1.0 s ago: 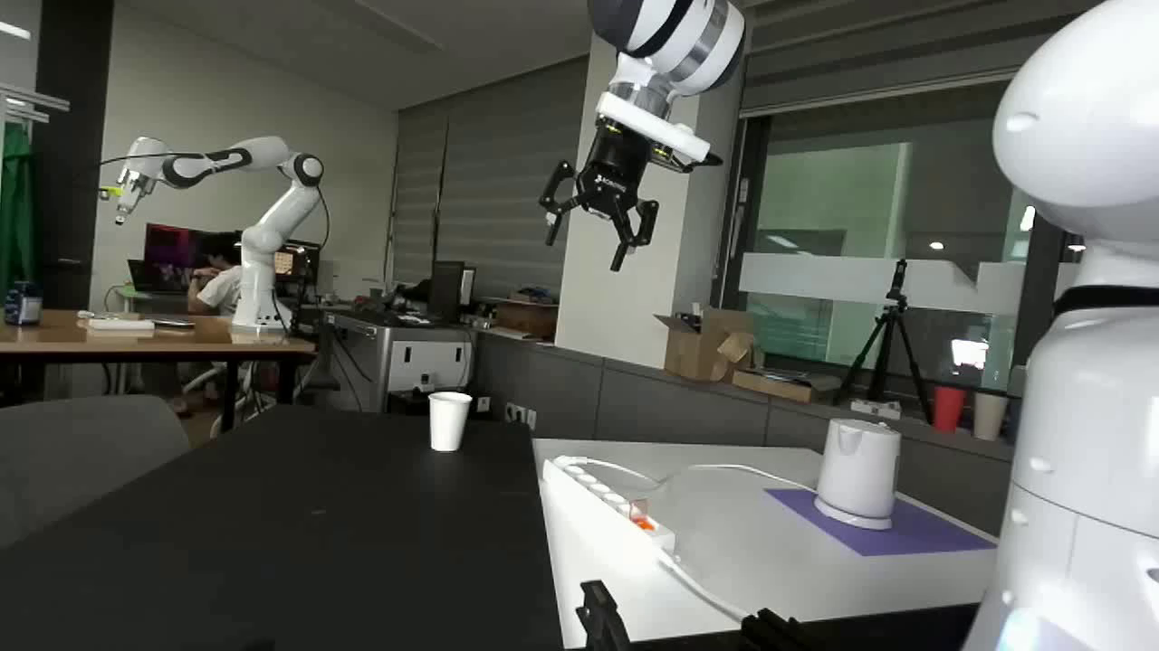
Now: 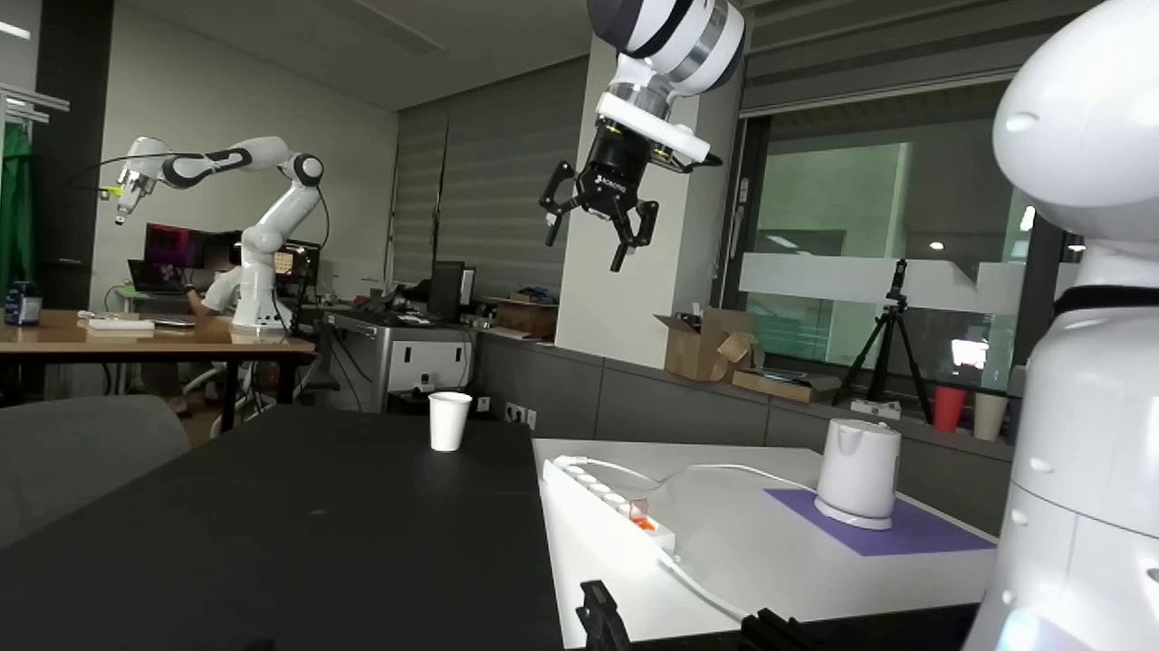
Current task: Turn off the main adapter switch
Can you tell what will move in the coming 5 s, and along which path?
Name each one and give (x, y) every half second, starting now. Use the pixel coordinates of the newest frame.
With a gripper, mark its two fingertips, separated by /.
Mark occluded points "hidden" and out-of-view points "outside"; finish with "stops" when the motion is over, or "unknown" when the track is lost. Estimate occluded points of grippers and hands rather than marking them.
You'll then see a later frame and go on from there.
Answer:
gripper: (611, 269)/(552, 246) (627, 312)/(569, 293) (653, 378)/(619, 375) (658, 407)/(655, 407) (666, 420)/(666, 420) (666, 420)/(666, 420) (658, 436)/(657, 436) (670, 465)/(670, 465) (662, 494)/(661, 494) (657, 506)/(657, 507) (657, 506)/(657, 507)

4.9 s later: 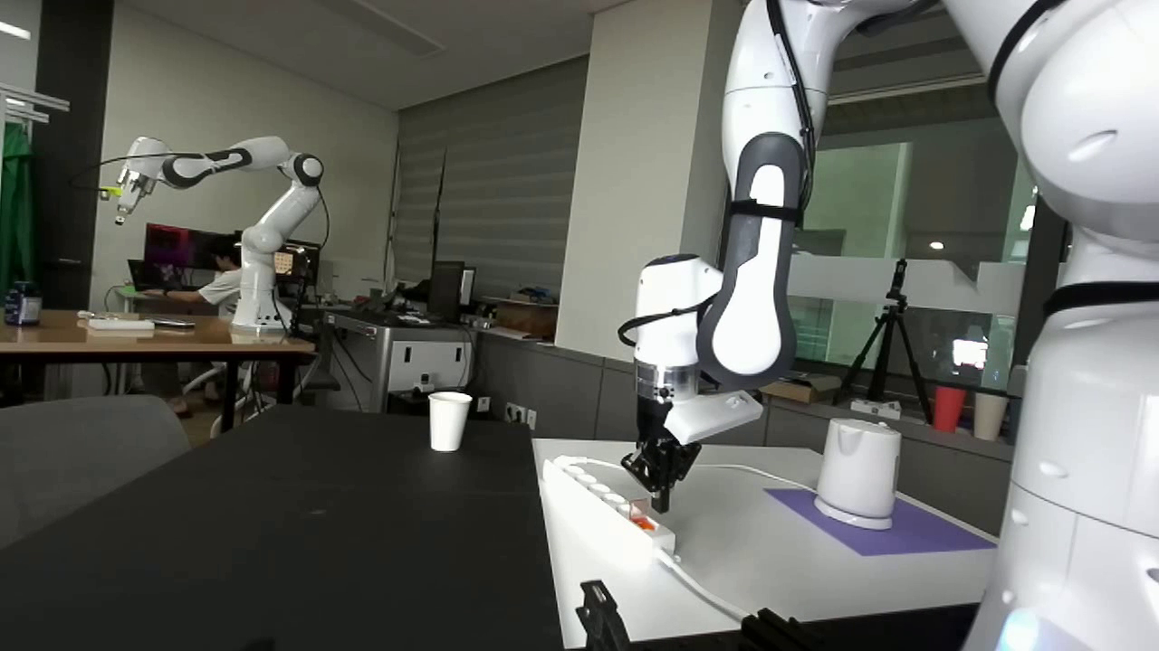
gripper: (657, 506)/(657, 507) (660, 504)/(660, 504) (656, 509)/(655, 509) (648, 518)/(648, 518) (647, 519)/(647, 519) (647, 521)/(647, 521) (649, 521)/(649, 521) (648, 520)/(648, 520) (632, 490)/(632, 490) (642, 471)/(625, 477) (661, 456)/(623, 471)

